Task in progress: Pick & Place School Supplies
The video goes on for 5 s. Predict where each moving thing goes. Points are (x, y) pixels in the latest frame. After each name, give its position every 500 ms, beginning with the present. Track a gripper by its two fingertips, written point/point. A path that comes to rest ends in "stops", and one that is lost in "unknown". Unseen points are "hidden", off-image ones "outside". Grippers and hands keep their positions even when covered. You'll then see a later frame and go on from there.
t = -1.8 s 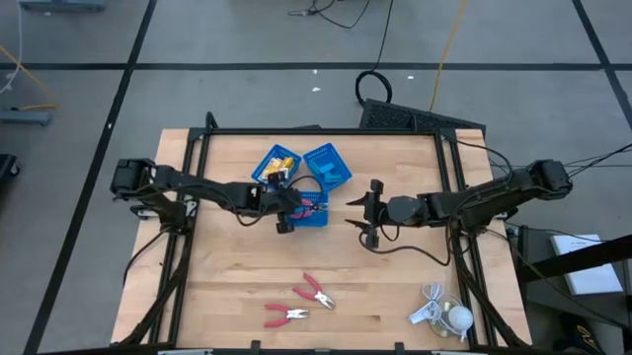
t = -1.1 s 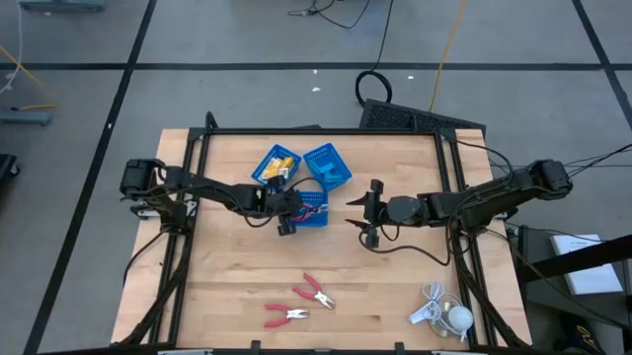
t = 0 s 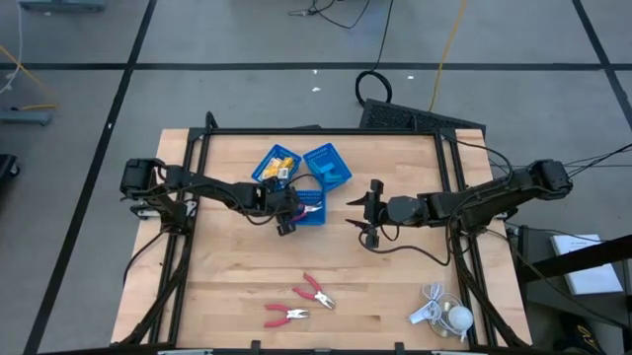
pink-handled pliers: (285, 315) (285, 315) (285, 315) (285, 315) (285, 315) (285, 315) (285, 315) (285, 315) (286, 313) (287, 300) (286, 274)
robot's left gripper: (289, 200)/(293, 209) (302, 191)/(307, 203) (307, 193)/(312, 205) (308, 185)/(313, 198) (292, 242)/(291, 258) (276, 292)/(275, 308) (275, 305)/(275, 314) (276, 303)/(276, 312) (276, 306)/(276, 308) (283, 293)/(283, 295) (279, 261)/(279, 264)

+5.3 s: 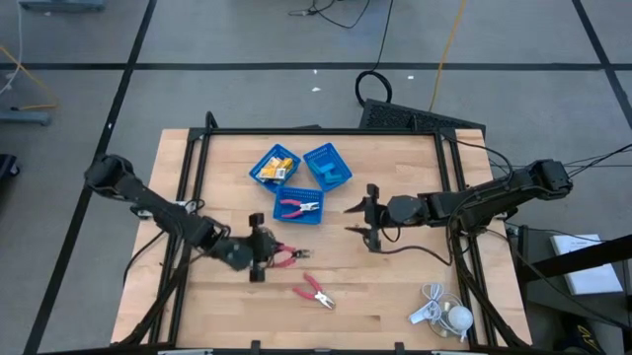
pink-handled pliers: (287, 255) (289, 222) (291, 198) (302, 203) stops
robot's left gripper: (284, 245)/(284, 249) (287, 215)/(287, 218) (285, 194)/(285, 196) (293, 195)/(293, 198) (291, 193)/(291, 195) (287, 195)/(287, 198) (288, 194)/(288, 198) (286, 190)/(288, 199) (287, 186)/(290, 199) (303, 213)/(304, 227) (311, 248)/(308, 263)
robot's right gripper: (344, 225)/(345, 210) (352, 243)/(348, 229) (380, 212)/(379, 197) stops

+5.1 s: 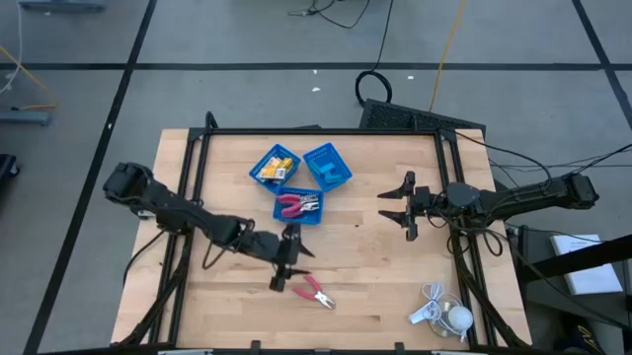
pink-handled pliers: (314, 293) (314, 293) (314, 293) (318, 289) (318, 283) (313, 257) (299, 222) (297, 205) (300, 202) (303, 203) (306, 203)
robot's left gripper: (315, 256)/(311, 272) (313, 276)/(308, 290) (313, 272)/(309, 285) (312, 274)/(310, 282) (314, 274)/(313, 278) (310, 245)/(309, 249) (292, 210)/(293, 213) (289, 193)/(290, 195) (289, 195)/(290, 197) (291, 199)/(292, 202) (291, 200)/(293, 206)

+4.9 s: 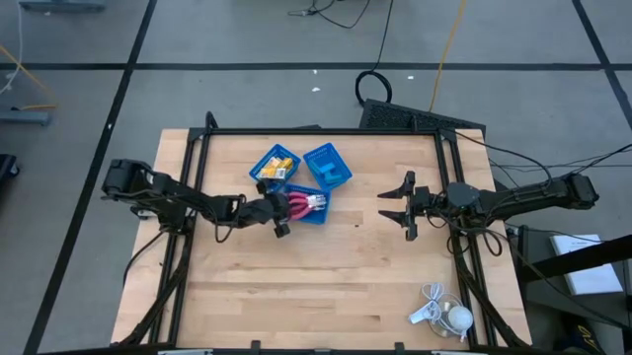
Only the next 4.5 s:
robot's left gripper: (292, 201)/(294, 205) (293, 198)/(296, 206) (278, 191)/(281, 201) (245, 184)/(248, 193) (245, 185)/(248, 192) (239, 185)/(242, 192) (243, 190)/(245, 198) stops
robot's right gripper: (379, 208)/(379, 195) (379, 208)/(379, 195) (379, 209)/(379, 195) (379, 208)/(379, 195) (379, 208)/(379, 194) (379, 209)/(379, 195) (393, 206)/(393, 192) (404, 192)/(408, 180) (398, 209)/(399, 197) (395, 214)/(395, 201)

